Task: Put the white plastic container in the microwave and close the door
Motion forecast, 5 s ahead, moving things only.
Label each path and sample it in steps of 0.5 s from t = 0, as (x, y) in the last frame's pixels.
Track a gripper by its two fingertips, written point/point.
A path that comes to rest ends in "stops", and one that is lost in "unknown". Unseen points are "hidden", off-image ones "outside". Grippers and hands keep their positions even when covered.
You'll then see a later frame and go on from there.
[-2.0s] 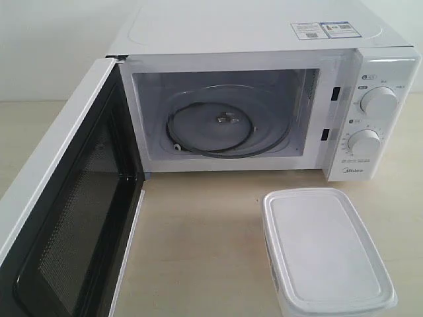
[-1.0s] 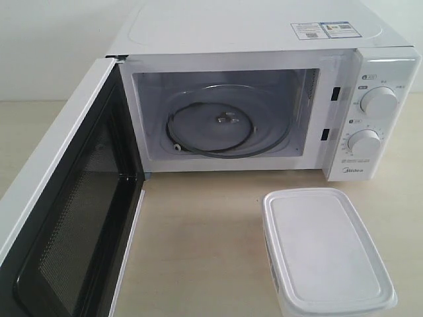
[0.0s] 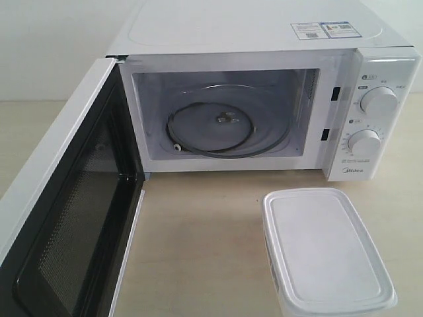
white plastic container: (327, 254) (327, 254) (327, 254) (327, 254) (326, 254) (325, 254) (324, 254) (318, 253) (308, 252) (300, 244) (283, 222)
robot's right gripper: outside (394, 196)/(394, 196) (369, 187)/(369, 187) (364, 211)/(364, 211) (377, 213)/(398, 227) (365, 221)/(393, 233) (339, 238)/(365, 251) (342, 241)/(360, 251) (346, 246)/(353, 249) (347, 238)/(354, 242) (339, 202)/(345, 204)

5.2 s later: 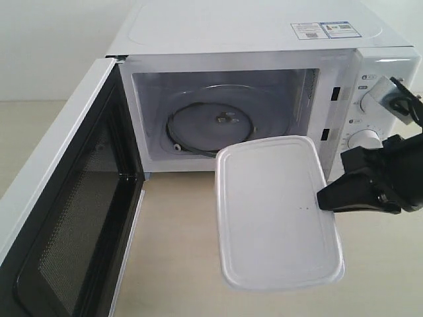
white plastic container: (276, 213) (270, 200) (268, 183) (264, 196) (263, 199) (265, 186) (267, 173) (256, 160) (238, 146) (227, 131) (226, 118)
robot's right gripper: (320, 200)/(325, 202) (310, 204)/(315, 206) (321, 188)/(326, 190) (321, 204)/(325, 207) (306, 215)/(310, 217) (301, 224)/(308, 227) (304, 196)/(308, 201) (280, 190)/(284, 195) (255, 171)/(258, 177) (239, 152)/(241, 157) (230, 138)/(232, 143)

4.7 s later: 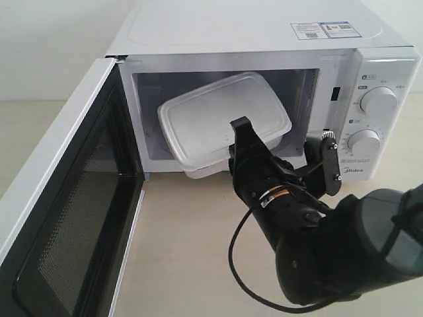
white plastic container: (225, 125) (227, 114) (229, 111) (228, 108) (227, 111) (225, 119) (225, 120) (225, 120) (224, 117) (222, 113) (224, 108)
robot's right gripper: (235, 145)/(237, 151) (235, 132)/(236, 138) (233, 124)/(234, 130) (235, 121)/(236, 126) (233, 127)/(234, 132) (224, 108)/(233, 135) (205, 133)/(221, 144) (194, 146)/(194, 146) (206, 135)/(206, 135) (203, 125)/(203, 125) (211, 121)/(211, 121)

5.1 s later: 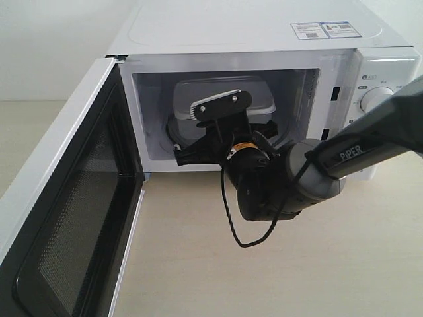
robot's right gripper: (210, 124)/(211, 124) (220, 147)/(220, 147) (218, 201)/(218, 201) (218, 205)/(218, 205) (218, 187)/(218, 187) (331, 234)/(331, 234) outside outside outside outside outside

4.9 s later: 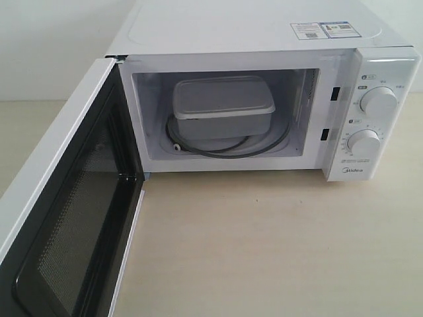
microwave door: (71, 211) (71, 211) (71, 211) (71, 211) (71, 211) (71, 211) (71, 211) (71, 211) (122, 219) (194, 204) (236, 154)
robot's left gripper: outside outside outside outside outside outside outside outside (82, 196)/(84, 198) (156, 154)/(157, 156) (178, 106)/(180, 107)

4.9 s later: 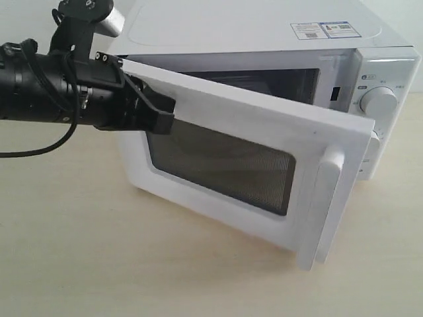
microwave door: (235, 160) (239, 127) (238, 137) stops
robot's left gripper: (175, 107)/(177, 108) (192, 119)/(194, 120) (199, 134)/(201, 135) (198, 146)/(199, 147) (188, 138)/(190, 139) (187, 134)/(189, 135) (188, 138)/(190, 139) (175, 133)/(176, 134) (136, 131)/(137, 133) (135, 136)/(136, 138) (134, 136)/(136, 137)
robot's right gripper: outside outside outside outside outside outside (368, 135)/(368, 135) (316, 106)/(316, 106) (291, 120)/(291, 120) (296, 103)/(296, 103) (314, 96)/(314, 96)

